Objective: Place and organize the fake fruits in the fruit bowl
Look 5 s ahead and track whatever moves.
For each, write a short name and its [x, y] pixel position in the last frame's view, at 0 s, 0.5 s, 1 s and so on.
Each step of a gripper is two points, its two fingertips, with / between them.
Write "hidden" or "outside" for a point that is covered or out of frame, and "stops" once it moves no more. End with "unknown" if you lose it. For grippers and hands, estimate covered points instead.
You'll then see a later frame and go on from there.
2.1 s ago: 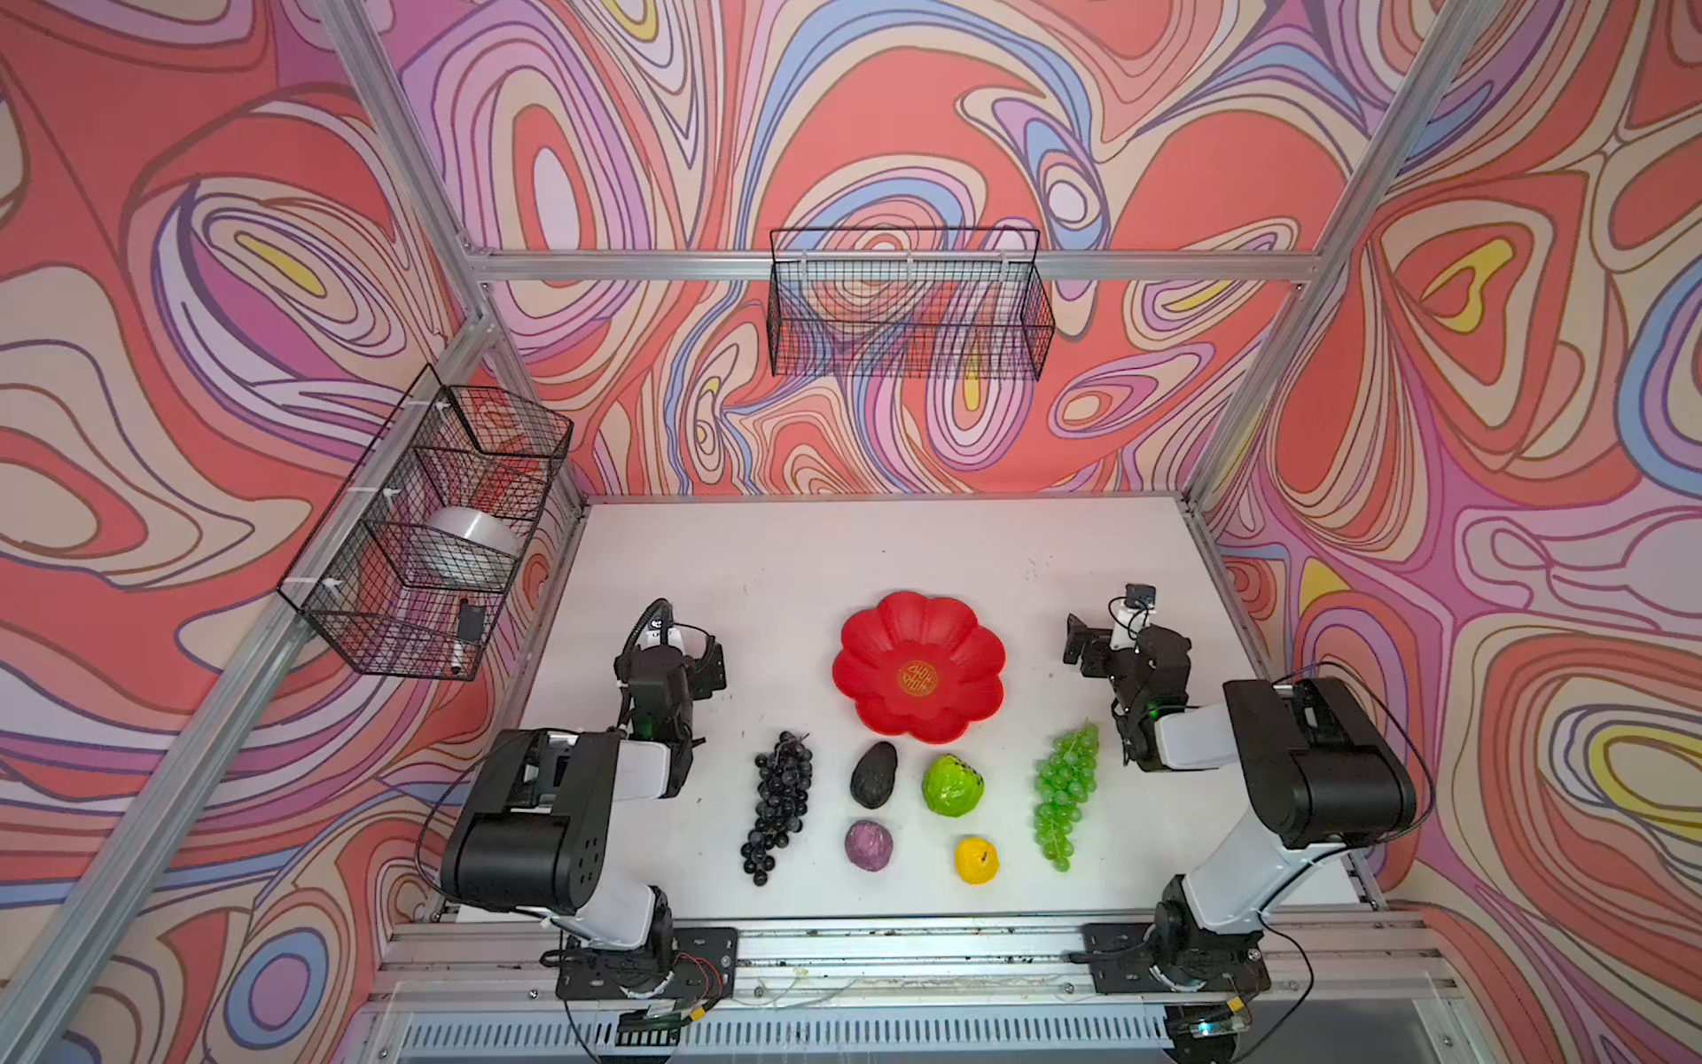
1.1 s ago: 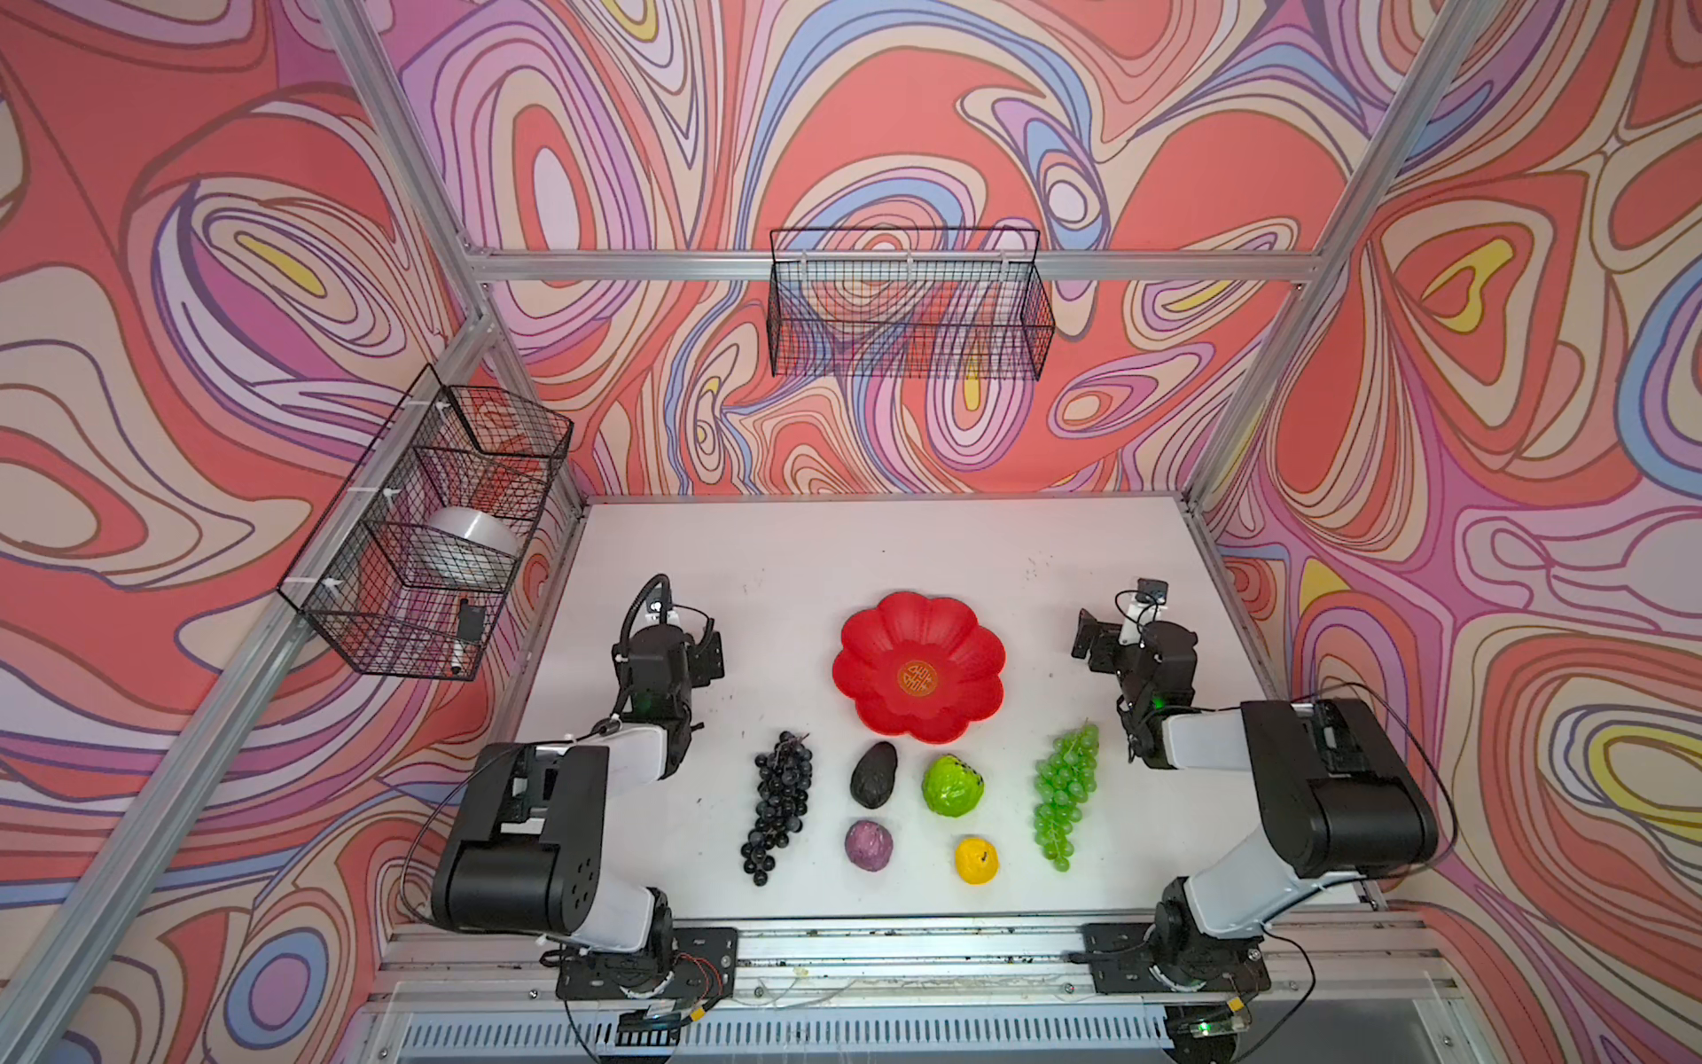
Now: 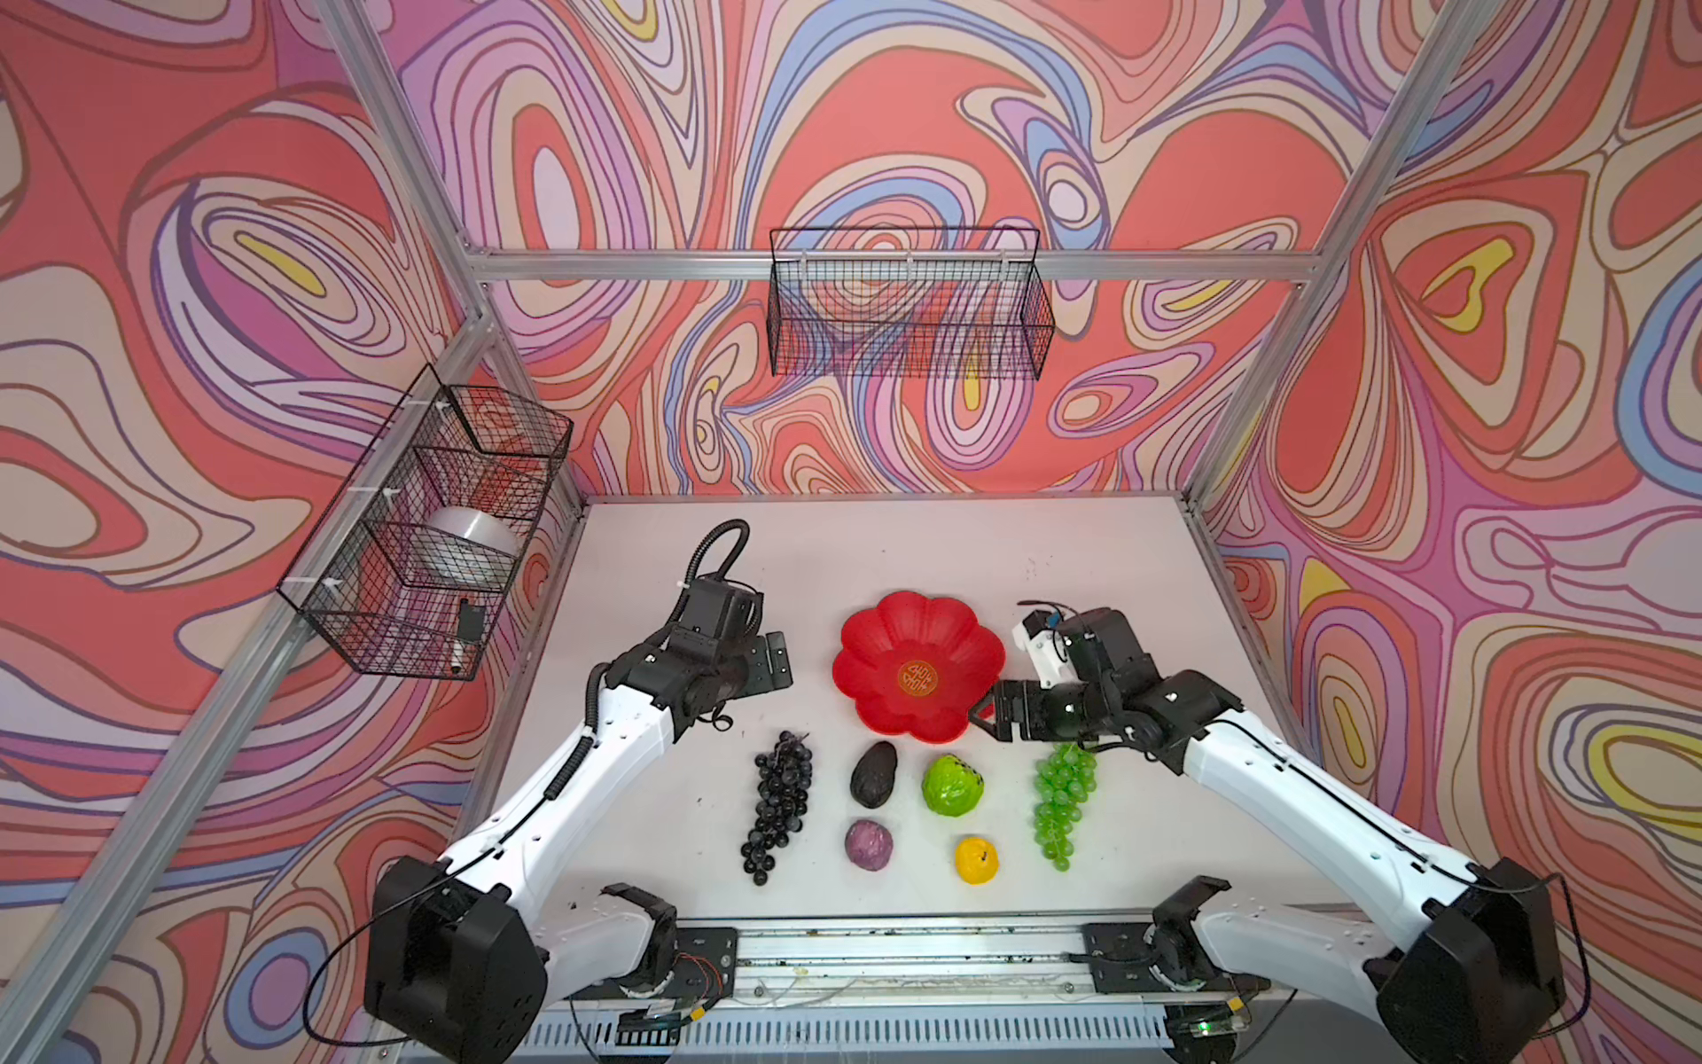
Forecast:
bumpy green fruit: [952, 785] [952, 785] [952, 785] [947, 787] [949, 767] [944, 698] [949, 647] stops
robot's left gripper: [719, 673]/[782, 659] [724, 677]/[788, 663] [723, 678]/[787, 663] [723, 678]/[787, 662] [713, 675]/[778, 659] [696, 677]/[763, 659] [684, 686]/[753, 668] [688, 689]/[757, 672] [707, 685]/[777, 671] [729, 695]/[798, 683] [741, 703]/[807, 692]
robot's right gripper: [970, 715]/[1020, 716] [943, 766]/[990, 770] [929, 780]/[973, 781] [922, 789]/[961, 787] [935, 783]/[976, 779] [908, 686]/[951, 677] [919, 659]/[961, 648] [913, 660]/[953, 649] [911, 659]/[951, 648] [907, 656]/[957, 640] [915, 628]/[968, 609]

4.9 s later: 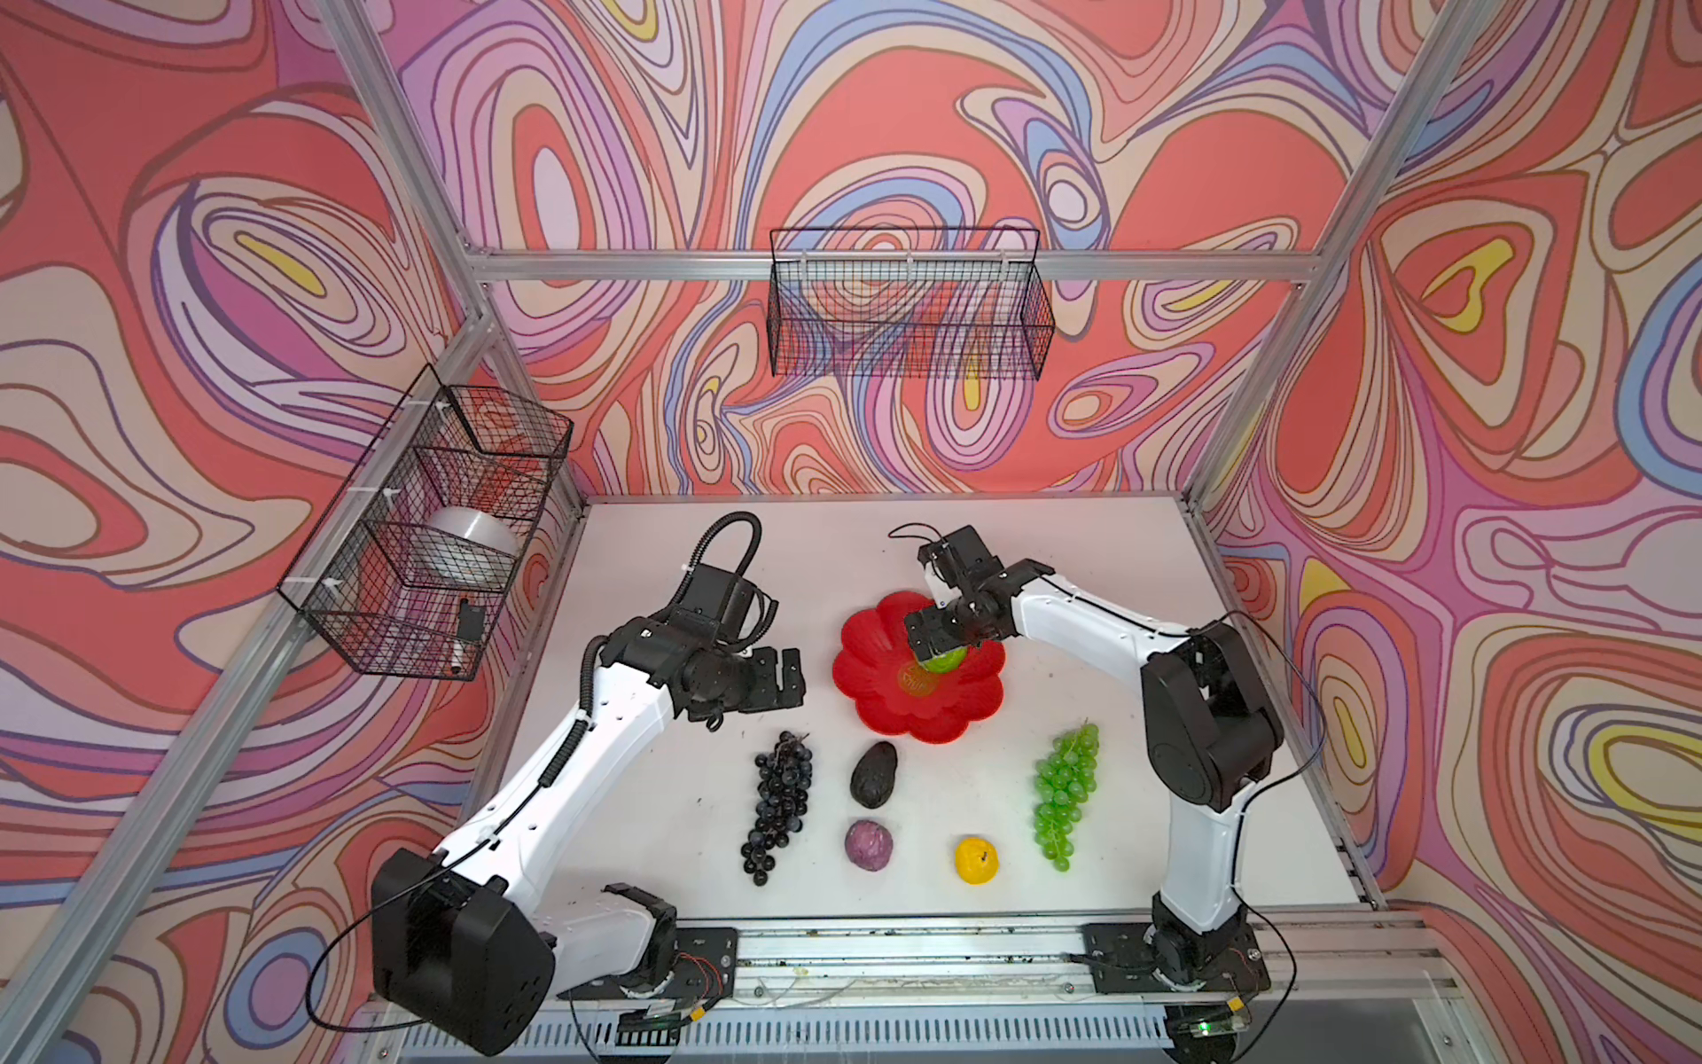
dark avocado: [872, 774] [872, 774] [872, 774] [872, 774] [872, 774] [871, 773] [870, 772] [870, 743] [870, 697] [874, 659] [891, 656]
robot's left gripper: [736, 700]/[804, 689] [764, 718]/[823, 709] [820, 750]/[871, 762] [833, 761]/[885, 778] [848, 770]/[898, 788] [860, 769]/[899, 783] [863, 772]/[892, 781] [848, 757]/[880, 766] [829, 743]/[863, 751] [870, 652]/[900, 658] [883, 654]/[912, 660]
robot's right gripper: [911, 642]/[962, 624] [922, 602]/[977, 586] [945, 636]/[1000, 626] [954, 649]/[1007, 644] [951, 643]/[1004, 640] [950, 645]/[1002, 641] [951, 650]/[1003, 645] [942, 639]/[992, 634] [926, 614]/[974, 609] [943, 613]/[992, 610] [953, 619]/[1004, 617]

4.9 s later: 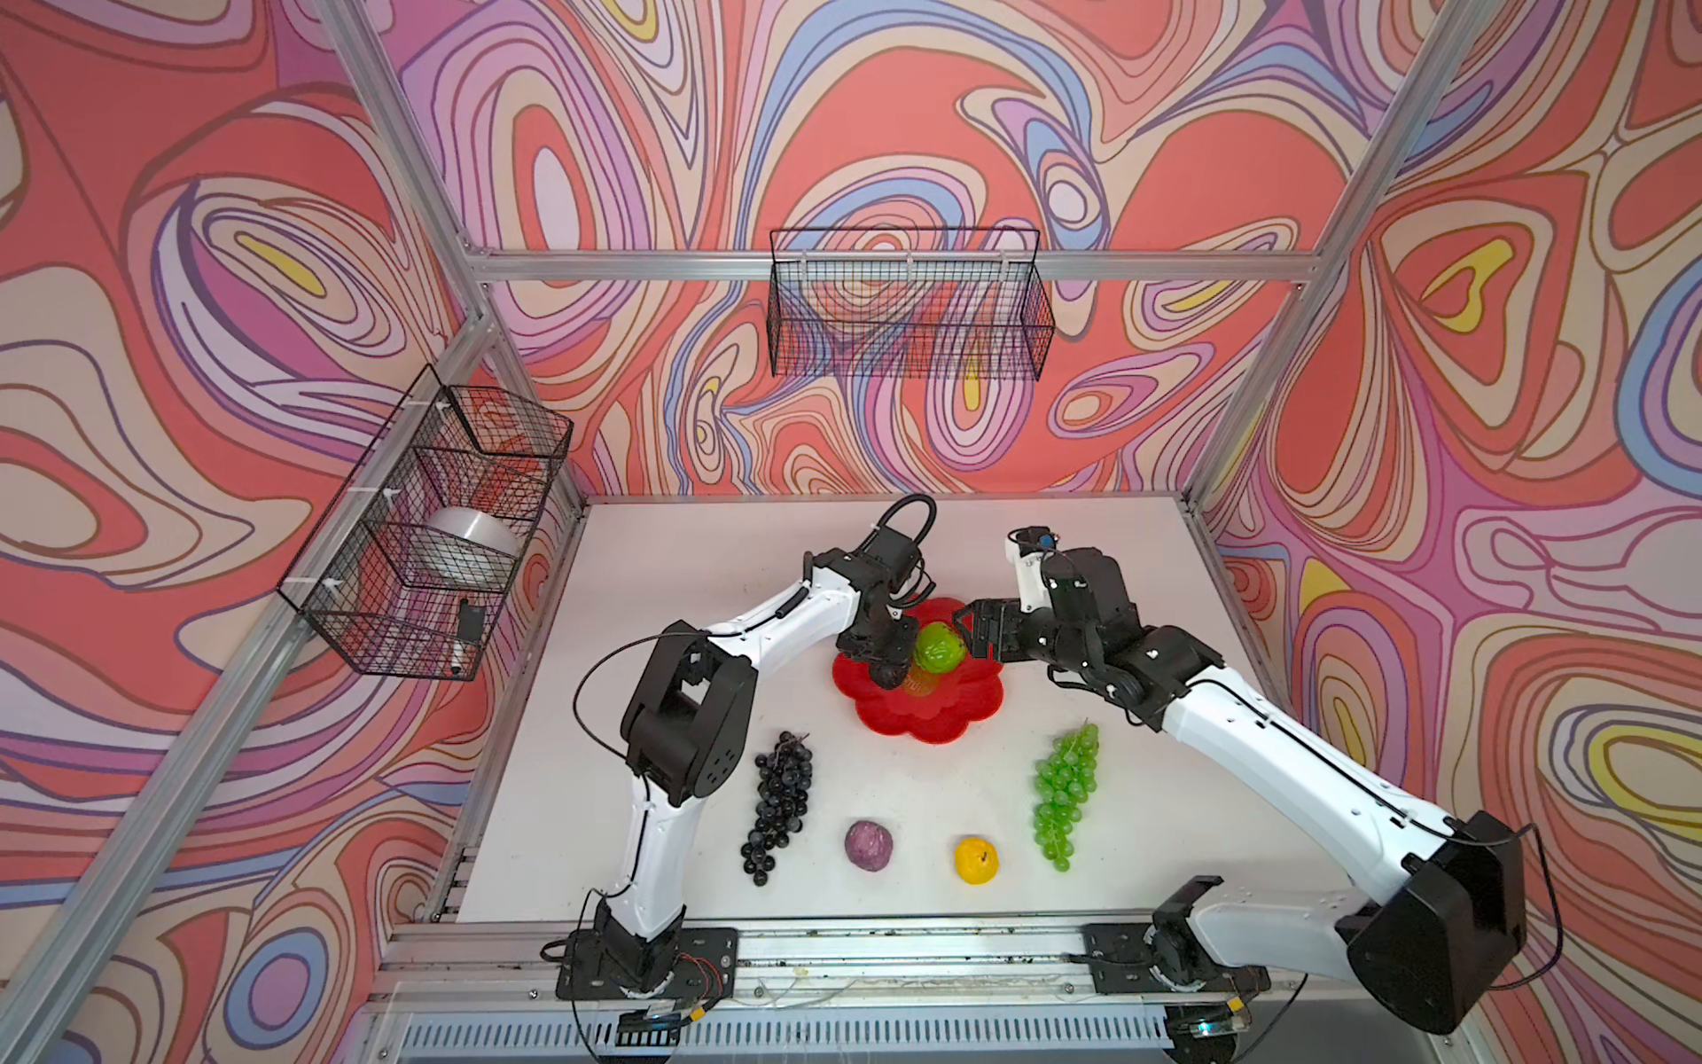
yellow lemon: [976, 859] [976, 859] [976, 859] [976, 859] [976, 859] [976, 859] [976, 860] [974, 864] [971, 850] [961, 765] [951, 697]
robot's left gripper: [881, 656]/[910, 662] [883, 654]/[911, 659] [885, 649]/[917, 654] [879, 624]/[922, 630] [843, 652]/[887, 656] [802, 698]/[850, 698] [802, 697]/[850, 697] [803, 694]/[851, 694] [801, 690]/[849, 691] [792, 686]/[840, 686] [775, 699]/[825, 698]
robot's right gripper: [954, 616]/[1005, 614] [954, 624]/[1004, 622] [952, 629]/[1002, 627] [950, 629]/[1000, 625] [952, 673]/[1001, 668] [947, 817]/[1003, 804] [943, 867]/[997, 849] [944, 864]/[989, 849] [951, 868]/[985, 856] [940, 758]/[974, 754] [934, 702]/[965, 695]

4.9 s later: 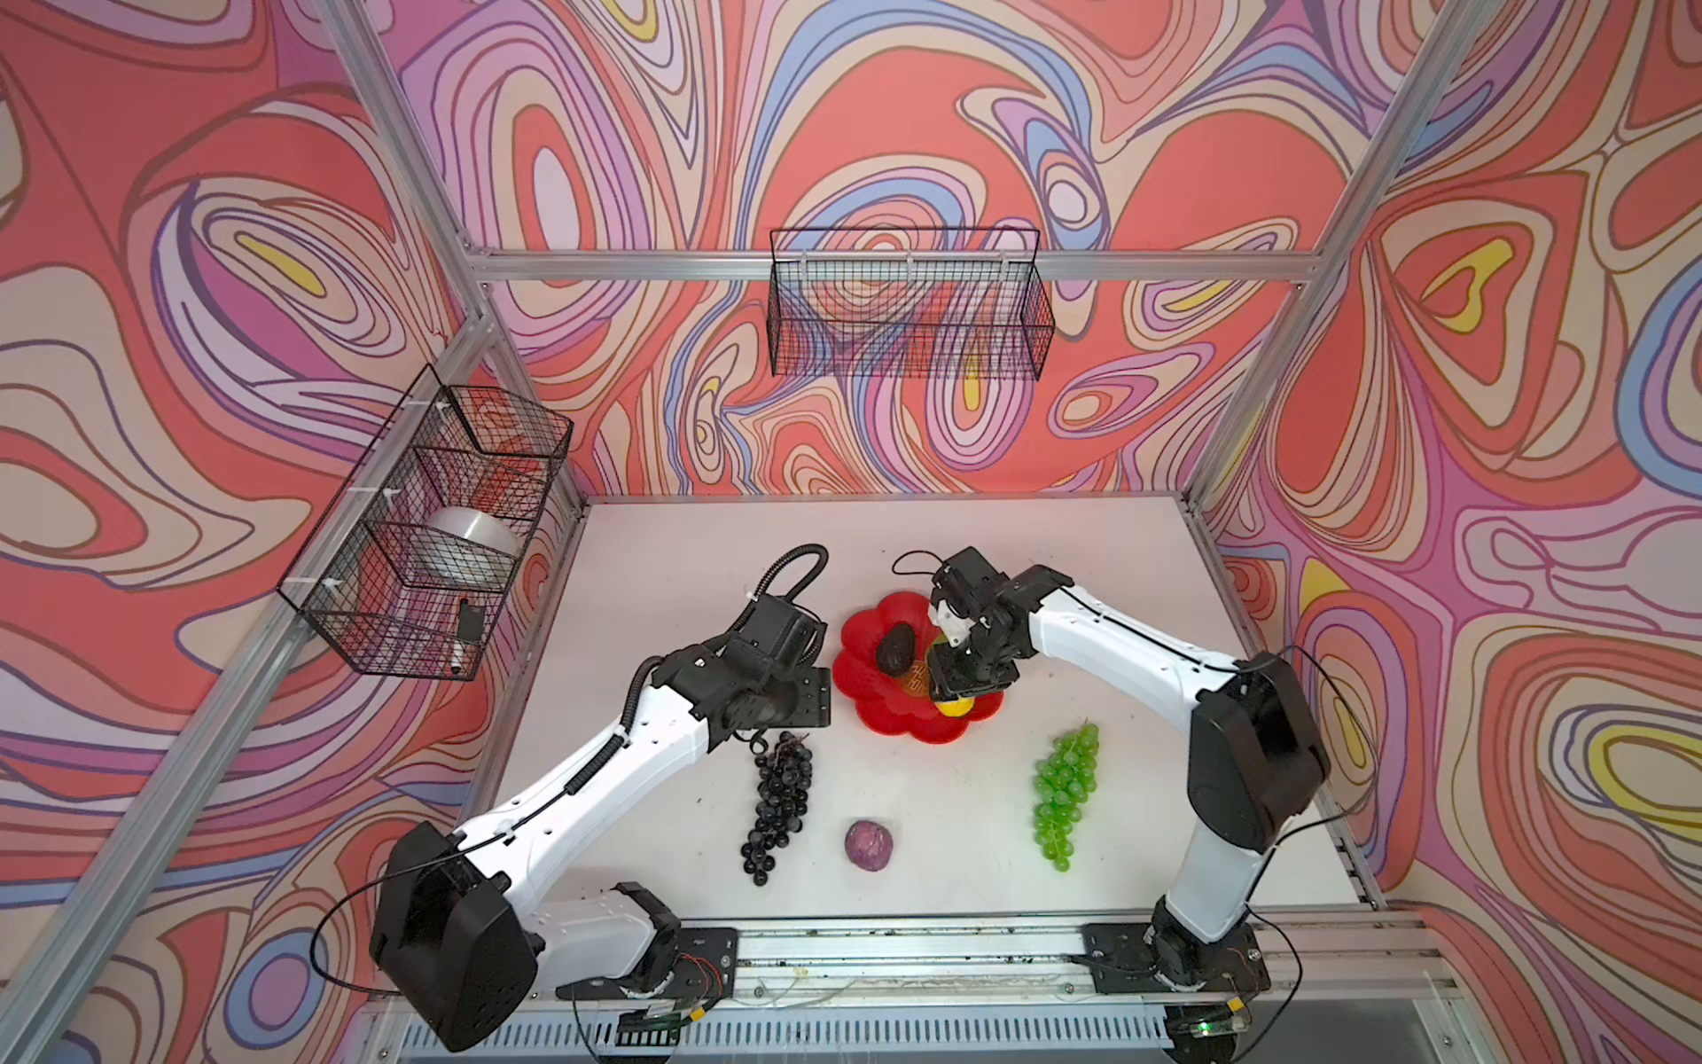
round purple fruit: [867, 843] [867, 843] [867, 843] [867, 843] [867, 843] [867, 843] [867, 843] [867, 843] [871, 818] [879, 755] [888, 692]
robot's left gripper: [777, 700]/[827, 698] [767, 702]/[818, 701] [763, 703]/[815, 702] [764, 705]/[816, 705] [801, 733]/[848, 734] [853, 804]/[902, 818] [844, 840]/[894, 857] [848, 846]/[890, 861] [852, 848]/[888, 860] [858, 820]/[892, 831] [885, 699]/[917, 703]
robot's right gripper: [933, 696]/[964, 690] [929, 697]/[958, 689] [926, 694]/[959, 684] [924, 694]/[964, 681] [918, 660]/[962, 644] [919, 631]/[964, 621] [920, 635]/[965, 627] [920, 637]/[965, 631] [925, 644]/[970, 638] [936, 648]/[982, 641] [954, 654]/[1003, 648]

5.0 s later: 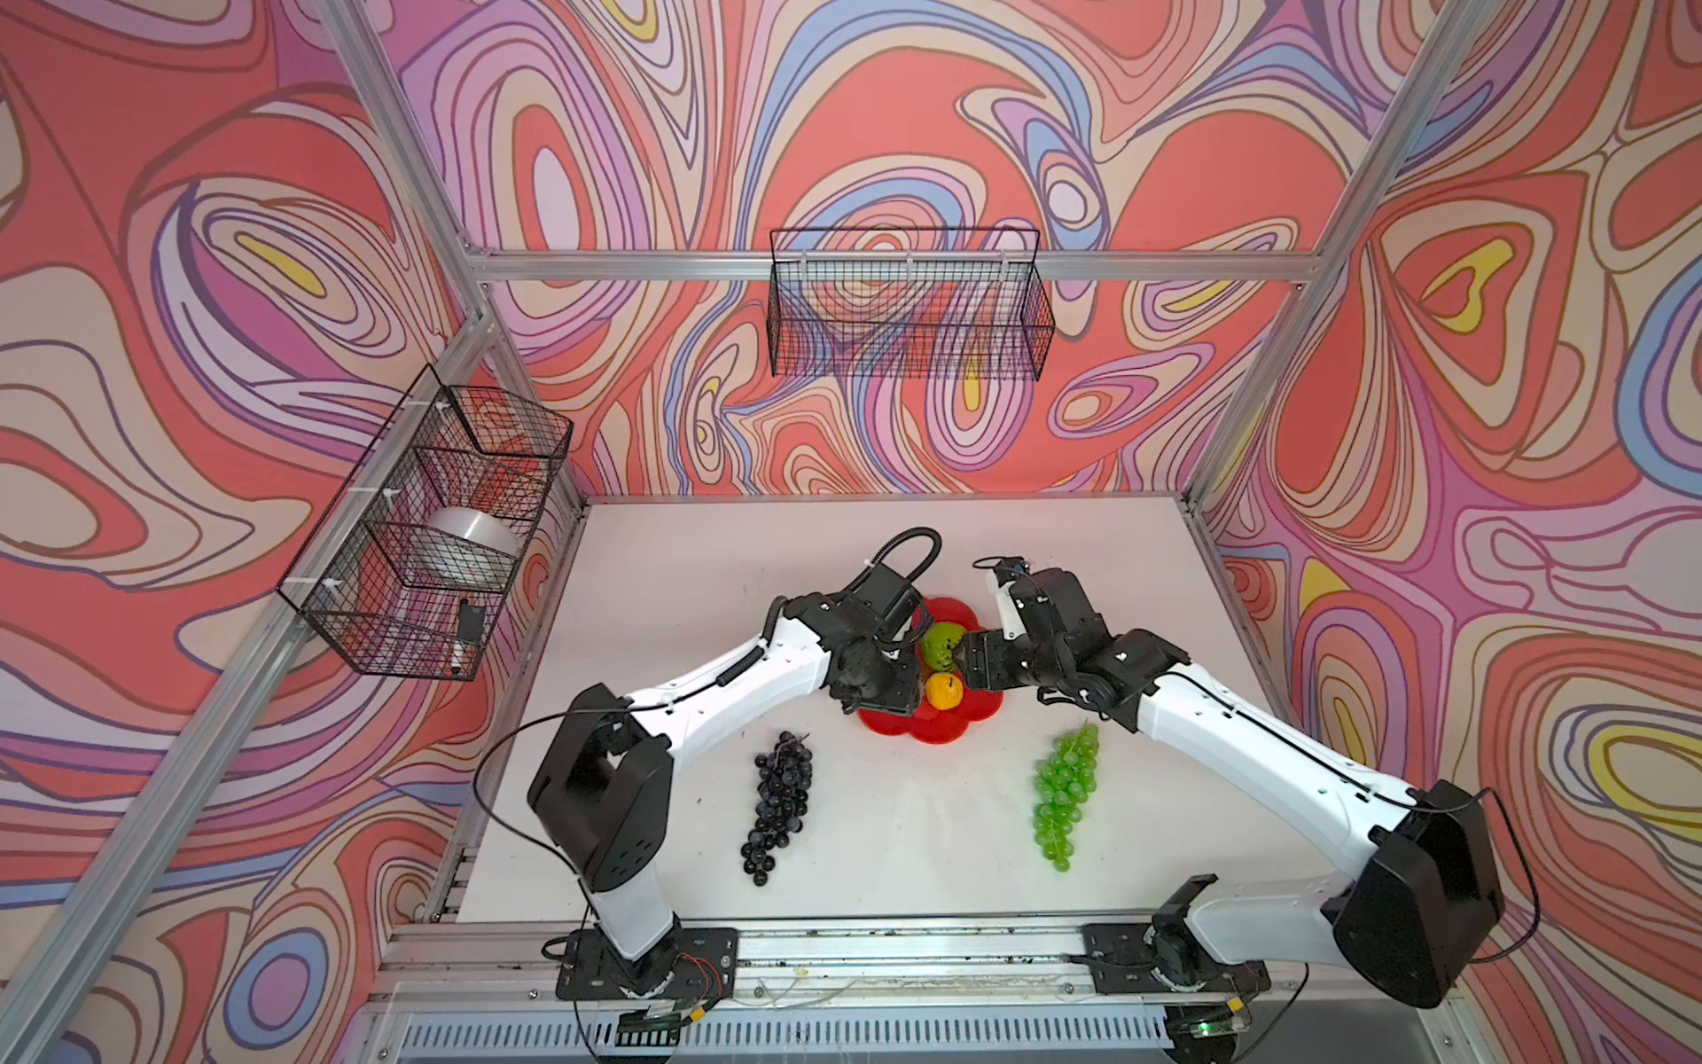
robot's left gripper: [885, 699]/[917, 703] [892, 692]/[922, 696] [893, 695]/[928, 700] [884, 692]/[928, 700] [827, 684]/[868, 686] [762, 743]/[798, 735] [769, 744]/[801, 730] [787, 732]/[802, 726] [795, 729]/[802, 726] [794, 715]/[794, 715] [768, 730]/[795, 724]
robot's right gripper: [954, 654]/[1003, 648] [957, 664]/[1005, 658] [958, 665]/[1005, 660] [954, 666]/[1001, 661] [943, 654]/[987, 649] [923, 645]/[960, 641] [922, 651]/[957, 647] [920, 654]/[955, 650] stops

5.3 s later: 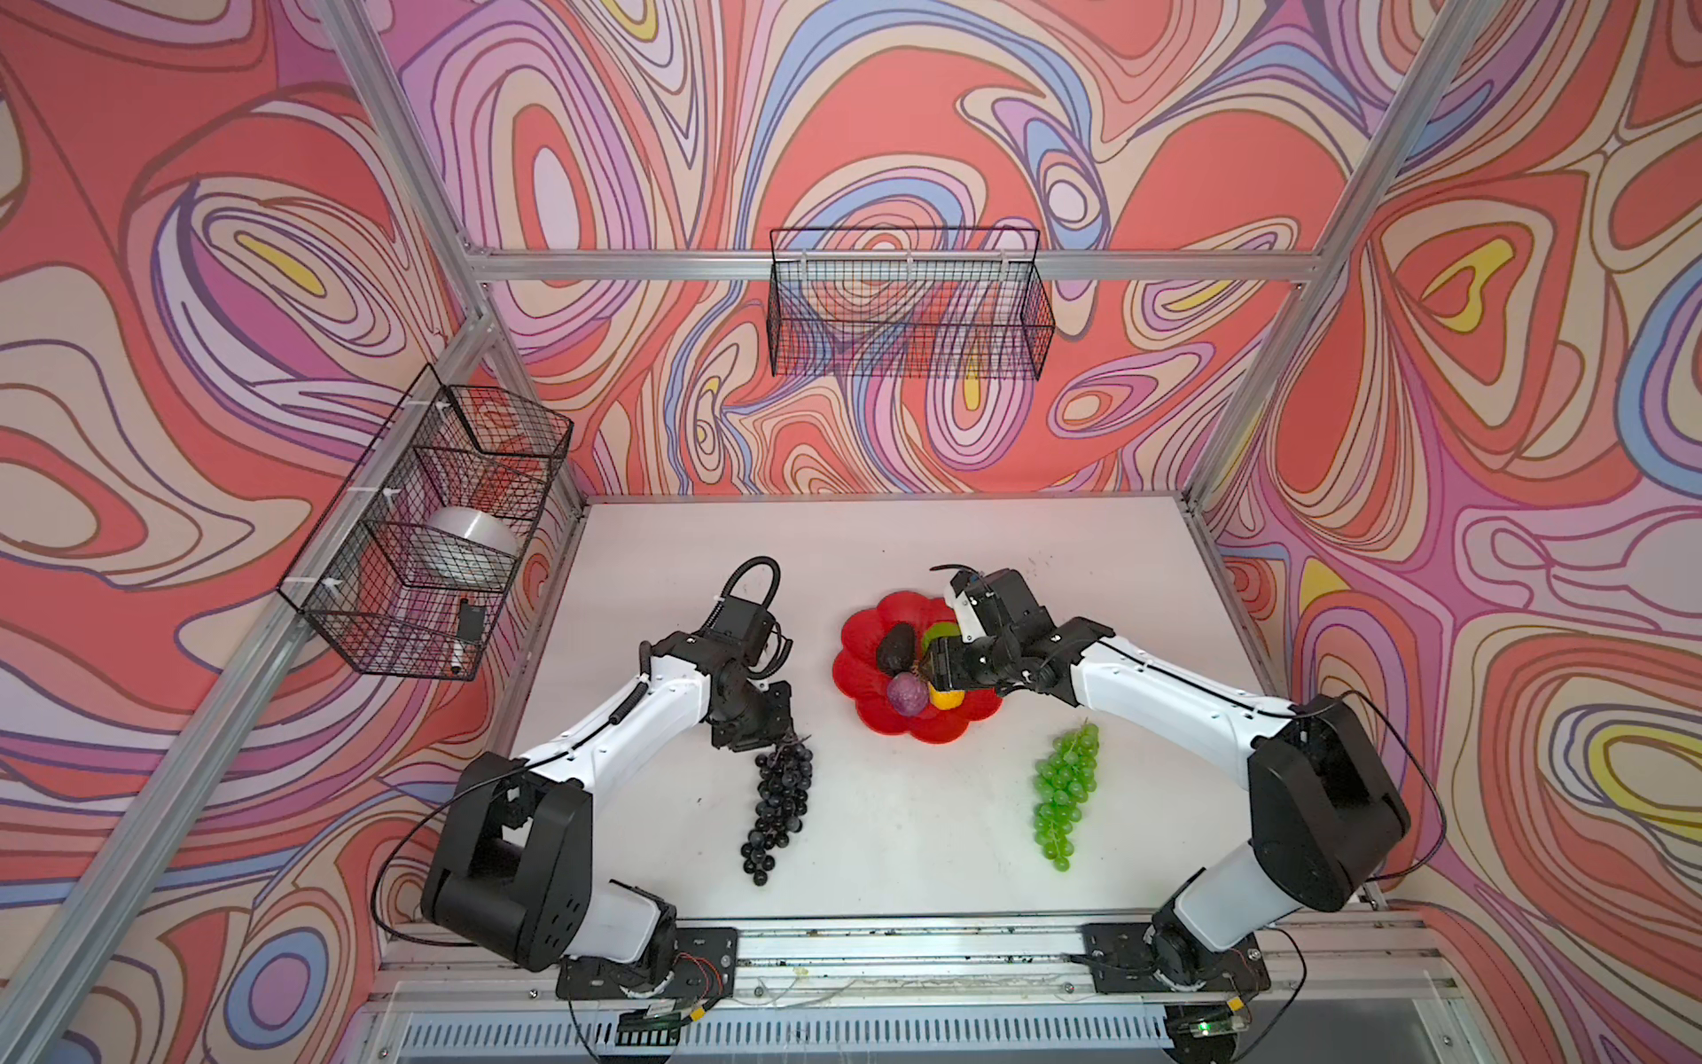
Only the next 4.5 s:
black grape bunch: [776, 803] [776, 803] [776, 803] [776, 803] [776, 803] [778, 802] [791, 758] [811, 688] [870, 661] [909, 676]
robot's left gripper: [772, 741]/[793, 736] [780, 742]/[791, 740] [776, 745]/[797, 740] [777, 749]/[799, 743] [784, 754]/[790, 752] [785, 749]/[785, 749] [788, 706]/[788, 706] [812, 636]/[813, 636] [877, 629]/[878, 629] [917, 647]/[917, 647]
robot's right gripper: [921, 667]/[955, 664] [920, 667]/[955, 665] [919, 667]/[953, 665] [917, 668]/[951, 666] [917, 669]/[951, 666] [917, 668]/[951, 666] [914, 651]/[949, 648] [938, 603]/[972, 605] [950, 597]/[982, 601] [963, 602]/[995, 606]

